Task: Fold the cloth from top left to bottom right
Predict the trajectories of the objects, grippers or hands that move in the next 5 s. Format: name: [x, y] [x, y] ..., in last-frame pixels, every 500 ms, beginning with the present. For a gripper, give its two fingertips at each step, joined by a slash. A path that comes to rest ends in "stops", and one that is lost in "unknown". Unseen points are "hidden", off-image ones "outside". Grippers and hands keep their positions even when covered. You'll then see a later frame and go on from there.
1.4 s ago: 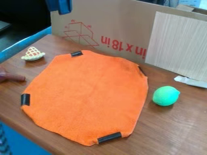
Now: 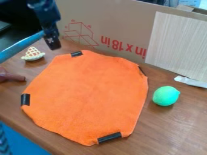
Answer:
orange cloth with black tape: [88, 95] [88, 95] [88, 95] [87, 94] [86, 91] [86, 89] [86, 91] [86, 98] [86, 100] [86, 103] [85, 108]
black robot gripper: [56, 49]/[53, 44] [63, 52]/[61, 48] [70, 58]/[68, 53] [73, 60]/[71, 56] [75, 58]/[72, 56] [74, 55]/[71, 55] [75, 66]/[72, 64] [76, 97]/[75, 91] [80, 109]/[78, 101] [85, 127]/[83, 118] [86, 132]/[83, 122]

